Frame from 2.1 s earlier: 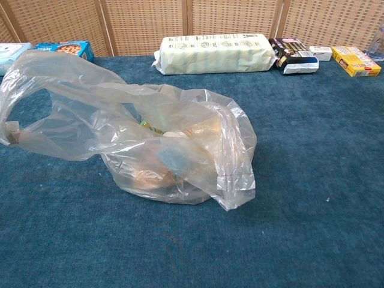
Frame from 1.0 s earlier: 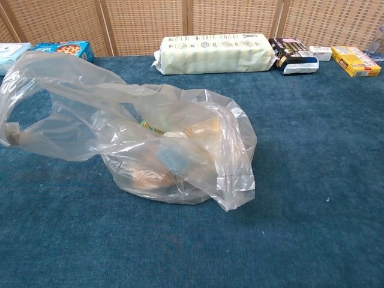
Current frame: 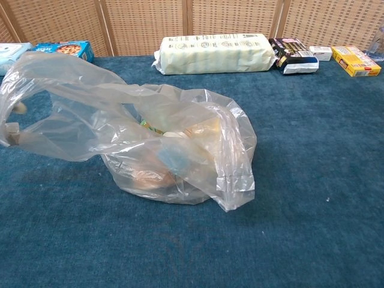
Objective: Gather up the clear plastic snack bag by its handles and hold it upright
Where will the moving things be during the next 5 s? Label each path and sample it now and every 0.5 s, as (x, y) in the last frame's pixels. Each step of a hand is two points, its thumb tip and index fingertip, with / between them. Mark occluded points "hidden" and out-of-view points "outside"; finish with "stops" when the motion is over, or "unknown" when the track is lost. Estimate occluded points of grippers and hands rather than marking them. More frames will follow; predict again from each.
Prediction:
clear plastic snack bag: (142, 131) (142, 131) (144, 128) (145, 123) (145, 124) (151, 126) (162, 131) (170, 128) (163, 111) (155, 106) (165, 115)
left robot hand: outside (0, 60)/(47, 84) (0, 44)/(70, 74) (0, 22)/(78, 56) (0, 26)/(75, 62) (4, 29)/(96, 65) (25, 37)/(126, 76) (33, 0)/(151, 58) (7, 0)/(113, 0) (2, 0)/(86, 2) (17, 0)/(127, 9)

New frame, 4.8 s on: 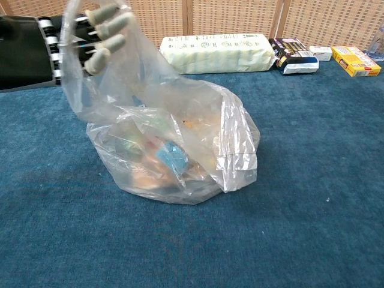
clear plastic snack bag: (163, 114) (168, 117) (166, 120) (165, 120) (156, 106) (148, 95) (146, 94) (150, 98) (155, 101) stops
left robot hand: (9, 0)/(118, 7) (29, 0)/(141, 12) (21, 0)/(133, 26) (23, 0)/(111, 27) outside outside outside (24, 0)/(90, 0) outside outside outside

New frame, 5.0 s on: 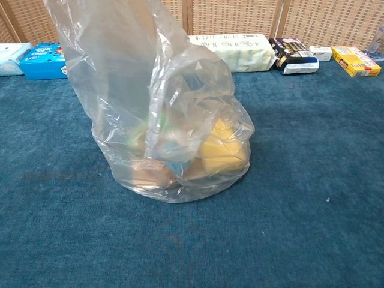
clear plastic snack bag: (157, 100) (157, 100) (162, 100) (163, 100) (165, 100) (167, 101) (168, 102) (170, 101) (176, 99) (184, 94) (187, 95)
right robot hand: outside (383, 96)/(362, 47) (328, 86)/(308, 40) (286, 79)/(263, 42) (250, 64)/(223, 42) (223, 48)/(192, 42) (204, 54)/(174, 52) (219, 75)/(191, 72) (272, 88)/(241, 80) (313, 83)/(277, 44) (294, 91)/(252, 15)

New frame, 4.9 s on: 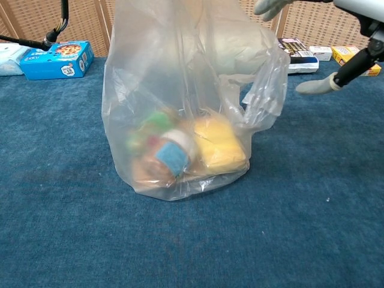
clear plastic snack bag: (187, 94) (185, 97) (184, 98) (180, 100) (176, 101) (175, 102) (174, 102) (175, 100) (178, 97) (183, 95) (188, 94)
right robot hand: (297, 89)/(256, 12) (281, 102)/(239, 27) (272, 105)/(233, 30) (250, 107)/(213, 33) (222, 102)/(192, 30) (213, 89)/(188, 17) (210, 73)/(197, 31) (213, 48)/(219, 25) (227, 8)/(246, 0) outside outside

